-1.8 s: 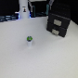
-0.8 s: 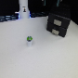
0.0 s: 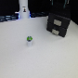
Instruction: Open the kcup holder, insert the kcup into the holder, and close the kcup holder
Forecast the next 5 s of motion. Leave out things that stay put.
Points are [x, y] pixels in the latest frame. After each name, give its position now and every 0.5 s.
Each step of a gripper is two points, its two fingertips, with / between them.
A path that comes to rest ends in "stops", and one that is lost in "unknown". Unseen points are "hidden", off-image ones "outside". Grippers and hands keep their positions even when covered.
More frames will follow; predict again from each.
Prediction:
black k-cup holder drawer with beige handle: [59, 19] [59, 19] [59, 19] [59, 19] [59, 19] [59, 19] [59, 19] [59, 20] [59, 20] [59, 20] [59, 21]
robot gripper with teal finger pads: [52, 5]/[64, 8] [54, 10]/[66, 13] [55, 15]/[65, 19] [55, 19]/[64, 23] [53, 22]/[62, 26] [53, 23]/[62, 27] [54, 24]/[61, 26] [54, 24]/[61, 26] [54, 24]/[61, 27] [54, 25]/[61, 27] [53, 26]/[60, 29]

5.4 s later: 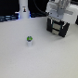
black k-cup holder drawer with beige handle: [58, 22] [58, 23] [57, 25] [57, 27] [57, 28] [56, 29] stops
robot gripper with teal finger pads: [53, 27]/[60, 30] [52, 30]/[59, 33] [51, 32]/[59, 35] [50, 34]/[58, 38] [49, 36]/[58, 41] [48, 35]/[57, 41] [46, 31]/[58, 39] [43, 28]/[50, 39] [38, 29]/[43, 40] [33, 31]/[36, 43] [31, 36]/[33, 47]

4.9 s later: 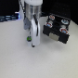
white k-cup with green lid: [30, 41] [30, 41] [29, 42] [29, 44] [29, 44] [29, 44] [29, 44] [29, 44] hidden hidden hidden
robot gripper with teal finger pads: [31, 36]/[33, 47] [31, 39]/[33, 49] [31, 40]/[32, 49] [32, 40]/[33, 45] [32, 37]/[33, 41] [31, 36]/[32, 40] [31, 35]/[32, 41] [30, 34]/[31, 45] [29, 37]/[30, 48] [29, 40]/[29, 50] [29, 42]/[29, 50]

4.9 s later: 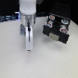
white k-cup with green lid: hidden [30, 41] [33, 36] [39, 24] [46, 19] [51, 18] [52, 19] [54, 19] [56, 19] [58, 18] [58, 19]
robot gripper with teal finger pads: [29, 43]/[29, 50] [29, 39]/[30, 47] [32, 32]/[33, 39] [38, 21]/[40, 27] [44, 17]/[48, 21] [48, 17]/[54, 20] [50, 18]/[55, 22] [51, 18]/[57, 21] [53, 17]/[59, 20] [55, 17]/[61, 20] [55, 17]/[61, 20]

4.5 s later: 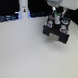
white k-cup with green lid: [58, 18] [58, 19] [58, 20] [59, 20] [59, 20] [58, 19] [58, 19] [58, 19] [57, 19] [57, 19] [57, 20]
robot gripper with teal finger pads: [55, 17]/[61, 20] [55, 17]/[61, 20] [55, 18]/[62, 21] [56, 19]/[62, 21] [56, 18]/[62, 21] [56, 18]/[62, 21] [55, 18]/[62, 20] [55, 17]/[61, 20] [55, 17]/[61, 20] [54, 17]/[60, 20] [54, 18]/[60, 21]

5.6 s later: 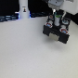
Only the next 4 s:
white k-cup with green lid: [57, 20] [58, 20] [57, 23] [57, 24] [57, 25] [57, 25] [57, 25] [57, 25] hidden
robot gripper with teal finger pads: [55, 18]/[61, 21] [55, 19]/[61, 22] [54, 22]/[60, 25] [54, 21]/[63, 24] [53, 18]/[64, 21] [50, 18]/[62, 21] [47, 21]/[60, 25] [45, 27]/[58, 32] [46, 34]/[60, 39]

